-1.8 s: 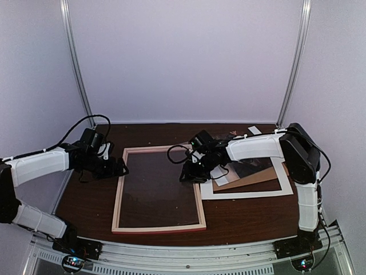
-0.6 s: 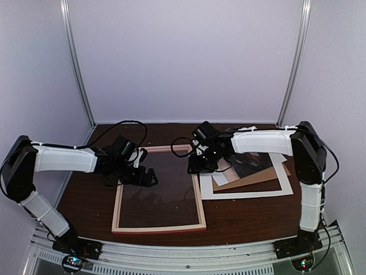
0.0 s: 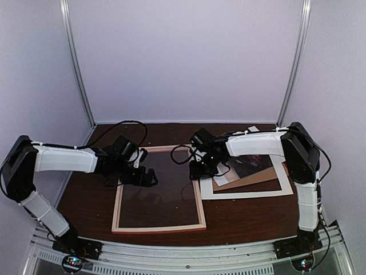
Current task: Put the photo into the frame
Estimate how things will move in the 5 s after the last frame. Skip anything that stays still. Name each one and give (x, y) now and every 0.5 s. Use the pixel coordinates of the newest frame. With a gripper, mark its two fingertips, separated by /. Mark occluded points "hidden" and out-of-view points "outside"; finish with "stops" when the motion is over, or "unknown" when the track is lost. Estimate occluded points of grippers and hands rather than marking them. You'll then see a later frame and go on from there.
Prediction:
robot's left gripper: (139, 181)/(157, 183) (139, 181)/(157, 183) (136, 182)/(155, 184) (134, 183)/(153, 185) (134, 182)/(153, 184) (134, 182)/(153, 184) (134, 182)/(153, 184) (134, 182)/(153, 184) (134, 182)/(153, 184) (134, 182)/(153, 184) (130, 181)/(149, 184)
robot's right gripper: (191, 178)/(200, 177) (192, 184)/(200, 182) (193, 187)/(201, 184) (195, 181)/(205, 177) (195, 193)/(204, 189) (196, 201)/(204, 197) (196, 204)/(205, 199) (198, 206)/(207, 201) (196, 214)/(206, 209) (198, 215)/(207, 210) (197, 196)/(208, 192)

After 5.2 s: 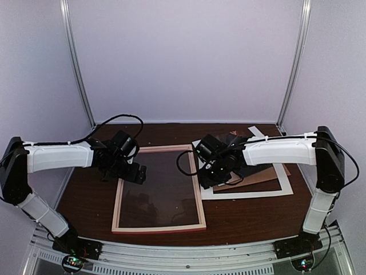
wooden picture frame: (158, 186) (158, 186) (157, 186) (148, 186) stops
white mat border: (241, 171) (241, 171) (241, 171) (241, 171) (241, 171) (241, 171) (241, 171) (241, 171) (240, 168) (239, 164) (239, 161)
robot's left gripper: (124, 174)/(145, 178) (107, 170)/(127, 176) (104, 176)/(123, 183) (92, 172)/(112, 178) (114, 157)/(134, 156) (155, 163)/(174, 166) (191, 172)/(208, 176) (197, 177)/(216, 180) stops
robot's right gripper: (201, 184)/(212, 181) (219, 172)/(231, 170) (223, 175)/(234, 173) (237, 174)/(248, 172) (268, 170)/(279, 172) (282, 172)/(298, 178) (278, 176)/(292, 183) (276, 173)/(289, 180) (275, 173)/(287, 180) (275, 169)/(285, 177) (275, 168)/(284, 176)

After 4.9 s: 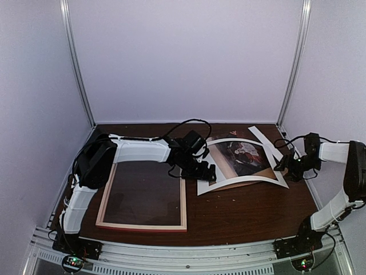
white mat border: (239, 162) (239, 159) (239, 157) (239, 158) (238, 159) (237, 161) (237, 163) (238, 163) (239, 161) (244, 158) (249, 150)
robot's left gripper: (197, 179)/(215, 180) (197, 179)/(215, 180) (196, 178)/(215, 180) (197, 178)/(210, 180) (198, 178)/(208, 179) (198, 178)/(207, 178) (198, 179)/(205, 178) (198, 179)/(205, 177) (197, 179)/(205, 177) (193, 176)/(207, 174) (193, 151)/(210, 155)
robot's right gripper: (274, 169)/(283, 176) (276, 164)/(283, 173) (277, 161)/(282, 170) (277, 160)/(281, 169) (277, 161)/(282, 172) (275, 165)/(281, 176) (274, 169)/(279, 180) (273, 169)/(277, 179) (276, 165)/(277, 170) (281, 155)/(282, 156) (289, 128)/(289, 128)

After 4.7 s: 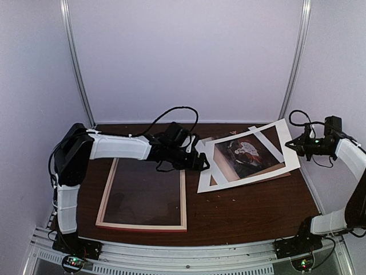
white mat border: (247, 157) (250, 144) (244, 139) (231, 146) (223, 153) (220, 154) (207, 156) (179, 165) (153, 182) (148, 182) (145, 182)
robot's left gripper: (193, 166)/(209, 167) (191, 139)/(207, 148) (176, 125)/(188, 138) (173, 115)/(177, 131) (180, 132)/(179, 138) (179, 135)/(179, 136) (176, 137)/(176, 137) (152, 141)/(152, 141) (130, 154)/(130, 154) (124, 159)/(124, 159) (118, 158)/(118, 158)
robot's right gripper: (286, 144)/(286, 145) (285, 118)/(285, 118) (265, 110)/(265, 110) (252, 122)/(252, 122) (247, 125)/(247, 125) (248, 123)/(248, 123) (247, 121)/(249, 120) (249, 117)/(257, 118) (247, 127)/(256, 129) (243, 135)/(252, 137) (241, 139)/(250, 140)

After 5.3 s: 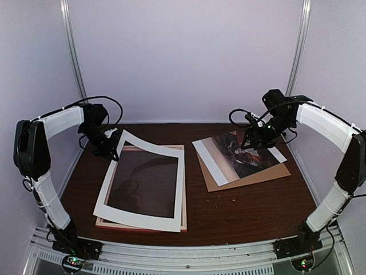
robot's left gripper: (118, 160)/(118, 160) (117, 162)/(117, 162) (116, 161)/(116, 161) (117, 160)/(117, 160) (120, 163)/(120, 163) (117, 167)/(122, 165) (114, 168)/(123, 165) (109, 169)/(120, 167) (108, 154)/(120, 152) (125, 145)/(140, 143) (144, 153)/(158, 153)
robot's right gripper: (242, 148)/(254, 149) (243, 154)/(261, 153) (242, 156)/(261, 155) (242, 156)/(261, 155) (242, 157)/(260, 156) (242, 157)/(260, 156) (241, 157)/(260, 156) (241, 158)/(260, 157) (245, 158)/(264, 158) (268, 147)/(286, 153) (277, 147)/(292, 156)

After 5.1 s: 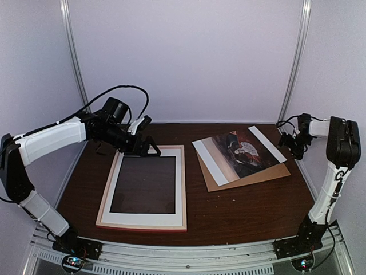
robot's left gripper: (145, 154)/(160, 154) (150, 157)/(165, 157) (152, 160)/(167, 160) (159, 161)/(175, 162) (186, 166)/(202, 172) (188, 172)/(206, 177) (188, 170)/(207, 174) (189, 170)/(208, 173) (193, 170)/(211, 170) (192, 170)/(210, 170) (189, 171)/(208, 171)
robot's right gripper: (278, 147)/(292, 156) (276, 146)/(285, 156) (275, 156)/(282, 164) (276, 163)/(282, 171) (272, 155)/(281, 162) (264, 146)/(275, 152) (259, 147)/(270, 152) (259, 150)/(270, 154) (258, 156)/(268, 162) (262, 157)/(274, 162) (265, 162)/(277, 166)

